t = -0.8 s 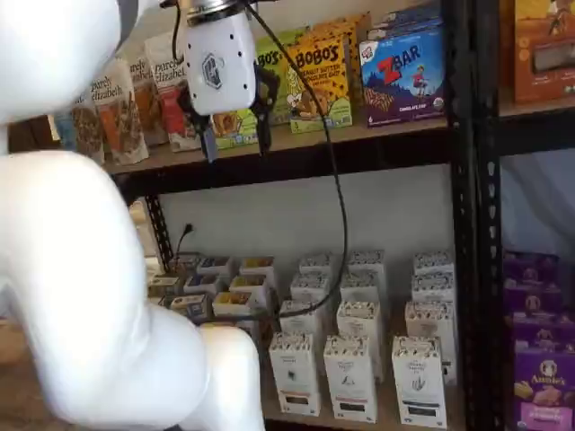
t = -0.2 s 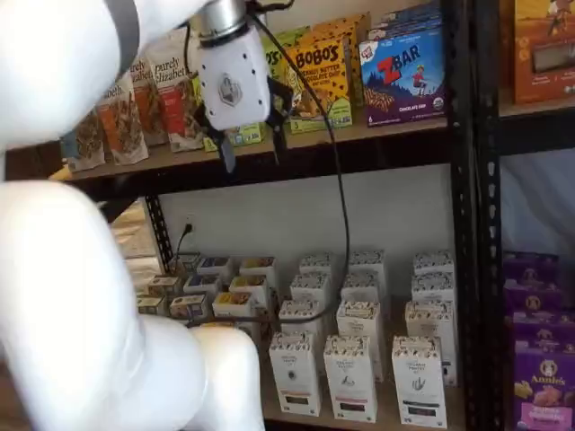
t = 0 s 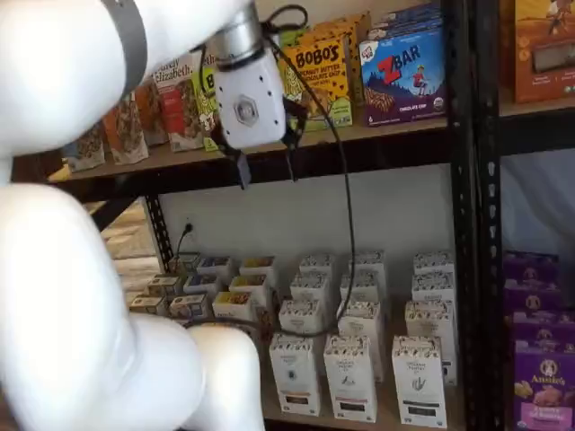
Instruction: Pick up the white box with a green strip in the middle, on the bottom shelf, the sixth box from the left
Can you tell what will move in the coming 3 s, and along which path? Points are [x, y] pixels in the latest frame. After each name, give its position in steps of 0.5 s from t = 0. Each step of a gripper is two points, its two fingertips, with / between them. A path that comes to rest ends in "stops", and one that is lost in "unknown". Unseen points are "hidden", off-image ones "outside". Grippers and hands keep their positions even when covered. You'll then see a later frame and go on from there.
gripper: [247, 179]/[294, 171] [284, 245]/[329, 240] [304, 296]/[347, 294] [316, 319]/[357, 317] [320, 330]/[360, 329] [338, 337]/[375, 336] [357, 344]/[394, 343]

